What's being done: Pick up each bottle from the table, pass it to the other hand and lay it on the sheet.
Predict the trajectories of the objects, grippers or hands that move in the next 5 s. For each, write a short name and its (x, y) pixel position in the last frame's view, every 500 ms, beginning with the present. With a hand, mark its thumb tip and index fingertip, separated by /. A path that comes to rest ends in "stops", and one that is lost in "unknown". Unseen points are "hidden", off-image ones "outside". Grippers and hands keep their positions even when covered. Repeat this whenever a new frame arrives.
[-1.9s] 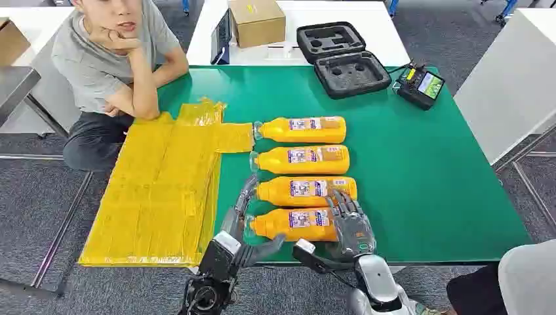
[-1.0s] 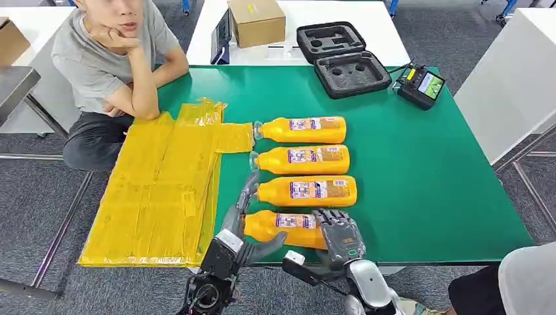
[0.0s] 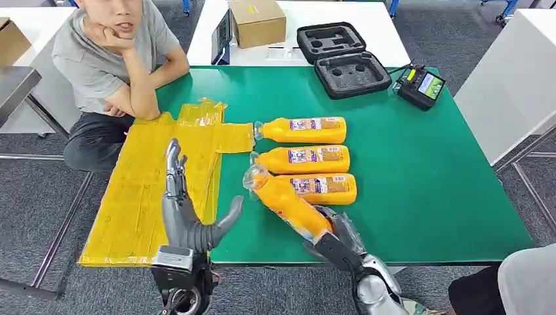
orange juice bottle: (293, 207) (302, 201) (304, 204) (307, 204) (303, 204) (303, 204) (302, 203) (301, 202) (281, 206) (275, 207) (265, 209)
left robot hand: (239, 198)/(175, 140) (199, 177)/(113, 127) (256, 205)/(215, 157) (268, 224)/(236, 180) (273, 228)/(241, 184) (278, 231)/(250, 186) (284, 234)/(260, 187) (289, 238)/(269, 189) (296, 238)/(268, 200) (295, 240)/(265, 205) (289, 231)/(256, 205)
right robot hand: (306, 244)/(314, 207) (312, 238)/(327, 204) (312, 240)/(329, 205) (313, 241)/(331, 206) (309, 241)/(328, 204) (310, 240)/(327, 204) (310, 240)/(326, 204) (310, 239)/(326, 204) (296, 245)/(305, 206) (291, 249)/(301, 208) (281, 251)/(288, 210)
human hand on the left: (109, 30)/(87, 21) (109, 32)/(94, 30) (110, 32)/(95, 30) (110, 31)/(94, 29) (108, 30)/(89, 26) (108, 30)/(90, 27) (109, 31)/(91, 28) (109, 31)/(92, 29) stops

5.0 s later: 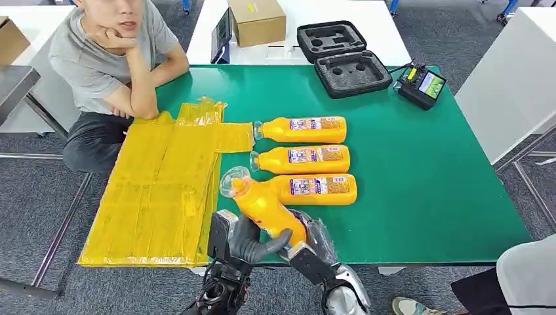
orange juice bottle: (265, 209) (266, 209) (266, 209) (252, 198) (245, 188) (223, 181) (193, 174) (172, 181) (164, 188) (159, 194) (155, 190)
left robot hand: (289, 231)/(256, 205) (288, 227)/(254, 203) (288, 226)/(253, 201) (273, 214)/(235, 189) (263, 205)/(227, 173) (228, 200)/(217, 161) (199, 193)/(200, 153) (180, 197)/(188, 163) (171, 204)/(182, 171) (165, 210)/(177, 178) (161, 207)/(174, 174)
right robot hand: (281, 251)/(288, 210) (277, 250)/(290, 209) (275, 252)/(293, 202) (273, 255)/(294, 200) (273, 257)/(294, 200) (272, 258)/(293, 200) (270, 258)/(292, 202) (269, 258)/(289, 200) (267, 258)/(287, 201) stops

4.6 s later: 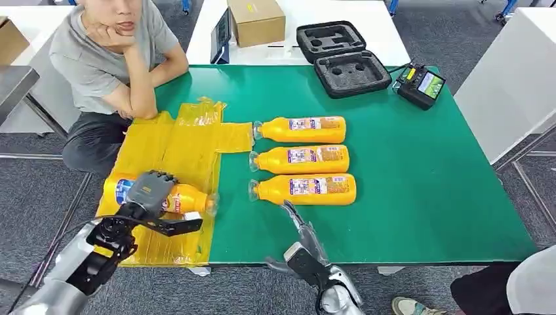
orange juice bottle: (158, 196) (154, 189) (150, 182) (158, 179) (164, 176) (166, 171) (166, 171) (162, 171) (170, 133) (177, 108) (176, 108)
left robot hand: (163, 211)/(176, 179) (160, 205)/(174, 172) (156, 199)/(171, 165) (169, 197)/(183, 162) (186, 193)/(199, 156) (208, 187)/(222, 146) (213, 185)/(224, 136) (229, 201)/(231, 137) (247, 229)/(241, 154) (258, 243)/(248, 166) (261, 243)/(254, 165)
right robot hand: (266, 259)/(284, 202) (265, 260)/(283, 203) (264, 261)/(281, 204) (265, 262)/(284, 206) (266, 264)/(286, 208) (267, 265)/(288, 210) (270, 266)/(291, 210) (281, 255)/(300, 201) (306, 237)/(319, 187) (327, 229)/(333, 181) (331, 228)/(333, 181)
human hand on the left: (110, 28)/(91, 23) (112, 28)/(94, 24) (113, 28)/(96, 25) (113, 28)/(97, 25) (114, 28)/(97, 25) (114, 28)/(97, 25) (114, 28)/(97, 23) (143, 104)/(128, 119) (169, 118)/(163, 144) (163, 70)/(166, 74) (153, 36)/(159, 26)
human hand on the right: (122, 109)/(120, 116) (122, 109)/(120, 116) (122, 109)/(120, 116) (122, 109)/(120, 116) (122, 109)/(120, 116) (122, 109)/(120, 116) (122, 109)/(120, 116) (130, 105)/(125, 117) (135, 104)/(129, 119) stops

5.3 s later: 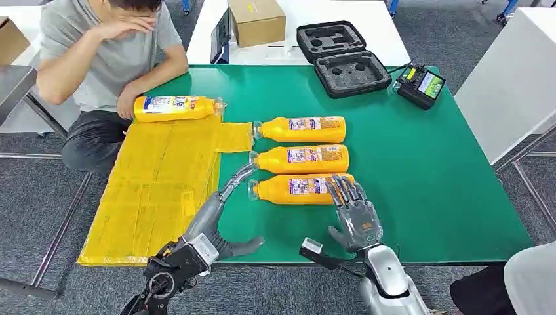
orange juice bottle: (304, 189) (304, 189) (304, 189) (305, 189) (307, 192) (308, 193) (305, 189) (301, 185) (297, 178) (297, 183) (294, 187)
left robot hand: (263, 240)/(257, 164) (268, 239)/(262, 164) (272, 238)/(266, 165) (274, 239)/(267, 166) (274, 238)/(267, 165) (274, 237)/(267, 164) (274, 240)/(266, 167) (274, 242)/(265, 171) (255, 220)/(229, 151) (244, 202)/(203, 144) (264, 214)/(233, 165)
right robot hand: (330, 228)/(328, 183) (334, 222)/(333, 177) (337, 216)/(335, 172) (332, 212)/(330, 167) (321, 213)/(318, 169) (312, 213)/(308, 170) (310, 207)/(307, 170) (308, 201)/(306, 170) (304, 199)/(305, 166) (303, 203)/(309, 170) (301, 209)/(307, 175)
human hand on the left: (149, 31)/(156, 21) (170, 93)/(171, 95) (200, 148)/(197, 163) (244, 169)/(246, 193) (207, 146)/(209, 163) (176, 121)/(178, 132) (164, 87)/(169, 94) (152, 52)/(161, 56) stops
human hand on the right: (135, 104)/(129, 119) (135, 104)/(129, 120) (135, 104)/(129, 121) (134, 105)/(128, 120) (134, 105)/(128, 121) (132, 105)/(126, 121) (130, 106)/(123, 120) (127, 106)/(120, 118) stops

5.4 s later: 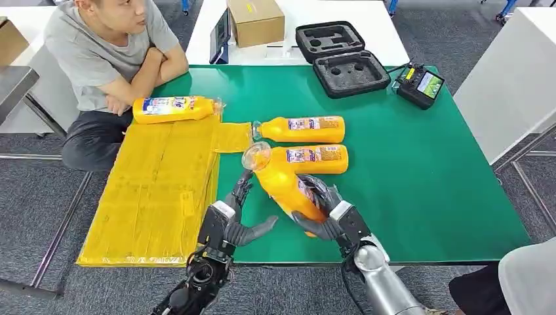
orange juice bottle: (287, 190) (280, 192) (279, 191) (274, 189) (271, 190) (270, 192) (269, 194) (263, 190) (250, 184) (226, 184) (201, 183)
left robot hand: (276, 218)/(252, 171) (278, 214)/(253, 174) (284, 221)/(261, 184) (284, 218)/(258, 180) (283, 213)/(255, 178) (282, 209)/(253, 178) (282, 207)/(253, 179) (277, 204)/(246, 178) (262, 199)/(233, 172) (236, 200)/(225, 165) (212, 200)/(214, 160)
right robot hand: (294, 214)/(300, 176) (287, 216)/(293, 178) (285, 217)/(291, 177) (284, 219)/(288, 176) (280, 222)/(286, 175) (275, 224)/(285, 173) (272, 227)/(285, 172) (267, 232)/(282, 173) (263, 234)/(280, 174) (268, 232)/(288, 171) (272, 230)/(292, 170)
human hand on the left: (156, 50)/(165, 56) (156, 50)/(165, 56) (156, 50)/(165, 56) (156, 50)/(165, 56) (156, 51)/(165, 56) (156, 51)/(165, 56) (156, 51)/(165, 56) (157, 51)/(165, 56) (162, 52)/(170, 57) (184, 53)/(189, 63) (163, 37)/(161, 40)

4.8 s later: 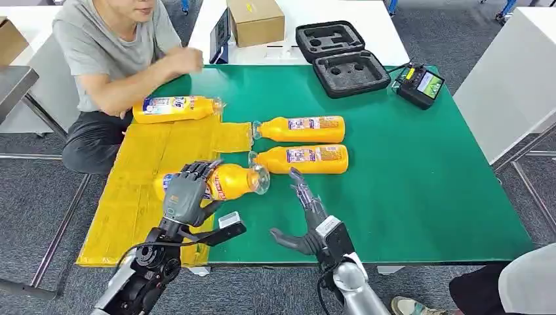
orange juice bottle: (211, 184) (186, 182) (172, 182) (172, 183) (170, 178) (174, 175) (176, 168) stops
orange juice bottle: (301, 159) (301, 159) (301, 159) (301, 159) (301, 159) (301, 159) (301, 159) (301, 159) (301, 161) (306, 203) (307, 219)
left robot hand: (221, 201)/(221, 160) (198, 199)/(204, 161) (184, 198)/(192, 163) (183, 198)/(192, 164) (181, 193)/(191, 159) (193, 191)/(202, 154) (219, 195)/(210, 140) (221, 196)/(188, 131) (229, 222)/(194, 160) (228, 229)/(196, 168) (212, 230)/(203, 172)
right robot hand: (272, 231)/(293, 169) (271, 230)/(291, 171) (268, 231)/(288, 177) (269, 231)/(288, 177) (269, 231)/(289, 177) (275, 232)/(295, 180) (279, 238)/(300, 186) (280, 240)/(302, 188) (292, 229)/(327, 175) (295, 232)/(336, 174) (313, 242)/(335, 183)
human hand on the left: (197, 54)/(201, 66) (112, 12)/(103, 2) (116, 9)/(106, 0) (118, 17)/(98, 7) (105, 23)/(83, 12) (105, 23)/(83, 11) (107, 22)/(84, 11) (141, 20)/(142, 14) (243, 129)/(240, 140) (265, 197)/(260, 213) (247, 194)/(248, 212)

